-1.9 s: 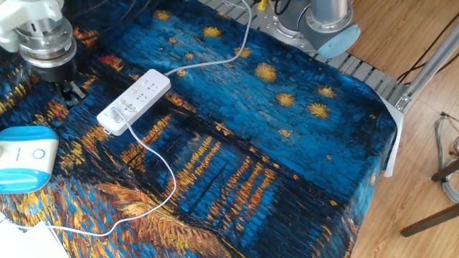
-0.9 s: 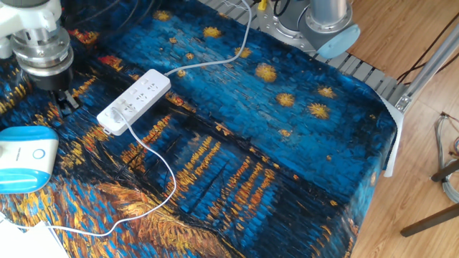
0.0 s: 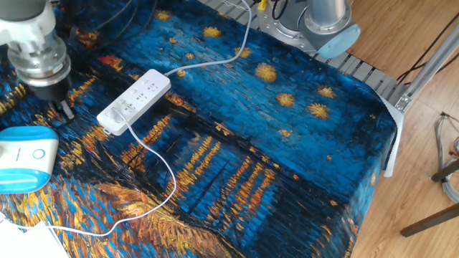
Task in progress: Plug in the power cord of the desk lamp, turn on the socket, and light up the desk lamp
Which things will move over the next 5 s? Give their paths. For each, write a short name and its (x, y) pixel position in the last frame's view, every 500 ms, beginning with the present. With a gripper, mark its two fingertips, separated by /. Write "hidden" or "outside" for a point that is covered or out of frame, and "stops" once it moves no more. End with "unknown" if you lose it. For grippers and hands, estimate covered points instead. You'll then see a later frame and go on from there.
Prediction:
gripper: (69, 122)/(69, 122) (61, 135)/(61, 134) (51, 140)/(51, 140) (48, 144)/(48, 143) (43, 152)/(43, 151) (44, 153)/(43, 153) (42, 155)/(41, 154) stops

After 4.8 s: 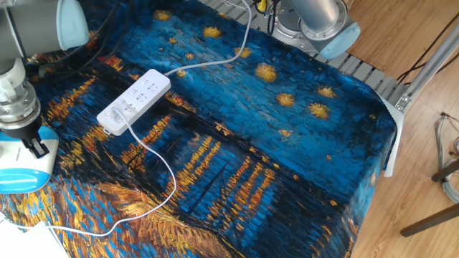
gripper: (38, 155)/(38, 155) (40, 156)/(40, 155) (42, 152)/(42, 152) (44, 149)/(44, 149) (48, 147)/(48, 147) (52, 144)/(52, 143) (62, 138)/(62, 138) (78, 132)/(78, 131) (92, 127)/(92, 126) (87, 120)/(86, 120) (99, 113)/(98, 113)

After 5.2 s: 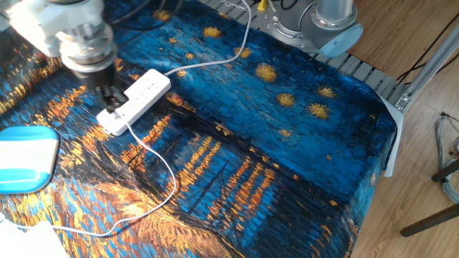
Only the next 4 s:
gripper: (112, 111)/(112, 110) (112, 115)/(112, 115) (107, 117)/(107, 117) (124, 117)/(124, 116) (137, 114)/(137, 113) (141, 112)/(140, 111) (155, 104)/(155, 104) (164, 104)/(164, 103) (166, 104)/(166, 104)

